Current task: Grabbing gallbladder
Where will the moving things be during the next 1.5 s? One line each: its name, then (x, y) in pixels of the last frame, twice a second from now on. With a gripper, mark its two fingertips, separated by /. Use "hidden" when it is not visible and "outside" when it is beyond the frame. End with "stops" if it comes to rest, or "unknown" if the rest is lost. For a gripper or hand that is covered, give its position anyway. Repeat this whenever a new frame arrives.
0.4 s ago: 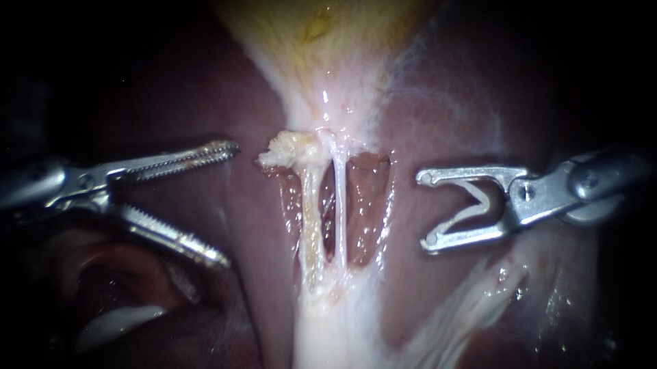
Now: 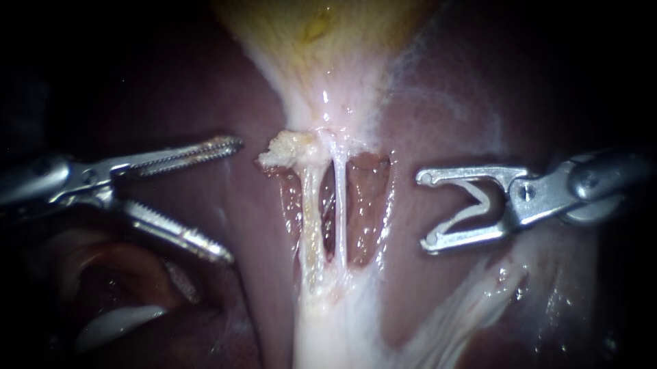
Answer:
left gripper: (241, 142)/(232, 259) (272, 116)/(268, 208) (295, 129)/(298, 189) (307, 147)/(303, 162)

